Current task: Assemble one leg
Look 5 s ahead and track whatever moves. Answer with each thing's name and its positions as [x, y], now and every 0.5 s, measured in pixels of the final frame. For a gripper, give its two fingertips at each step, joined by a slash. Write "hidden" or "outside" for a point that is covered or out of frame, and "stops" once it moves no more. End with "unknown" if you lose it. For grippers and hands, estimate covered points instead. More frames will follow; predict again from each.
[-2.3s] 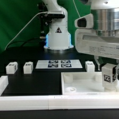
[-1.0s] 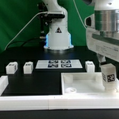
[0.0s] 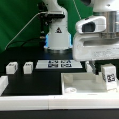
gripper: [99, 75]/outside [104, 74]/[117, 73] [106, 74]/[116, 73] [106, 73]/[117, 74] [107, 73]/[116, 75] [109, 72]/[114, 76] [106, 71]/outside [101, 73]/outside [100, 75]/outside [101, 77]/outside [106, 76]/[115, 73]

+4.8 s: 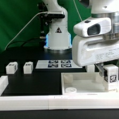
gripper: [106, 76]/[115, 73] [106, 75]/[116, 74] [105, 74]/[116, 75] [107, 73]/[115, 76] [110, 73]/[114, 77] [105, 72]/outside [102, 74]/outside [101, 76]/outside [106, 76]/[118, 75] [107, 76]/[117, 75] [107, 75]/[117, 76]

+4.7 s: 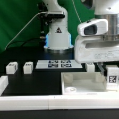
gripper: [107, 75]/[118, 75] [107, 74]/[117, 76] [109, 73]/[116, 77] [110, 73]/[117, 78] [102, 73]/outside [99, 76]/outside [98, 78]/outside [104, 77]/[114, 75] [104, 77]/[115, 76] [105, 75]/[116, 76] [108, 74]/[115, 77]

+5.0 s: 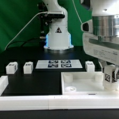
white square tabletop: [90, 84] [90, 84] [90, 84] [90, 84] [90, 84] [90, 84] [90, 84] [90, 84] [90, 84] [90, 83] [90, 81]
gripper: [108, 74]/[115, 77] [110, 74]/[114, 78] [108, 72]/[118, 80] [102, 73]/outside [99, 76]/outside [99, 78]/outside [104, 77]/[114, 75] [104, 76]/[115, 76] [105, 75]/[115, 77] [108, 74]/[114, 78] [111, 74]/[113, 78]

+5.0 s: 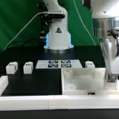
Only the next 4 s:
white tagged table leg: [111, 78] [109, 79] [108, 80] [108, 80] [108, 80] [109, 80] [109, 80] [108, 79] [106, 79]
white square tabletop: [90, 81] [89, 83] [89, 84] [89, 84] [89, 84] [89, 84] [89, 84] [88, 84] [87, 84]
gripper: [111, 74]/[113, 78] [108, 72]/[117, 81] [102, 74]/outside [99, 76]/outside [98, 78]/outside [104, 77]/[114, 76] [104, 77]/[114, 76] [102, 75]/[113, 77] [97, 75]/[110, 78]

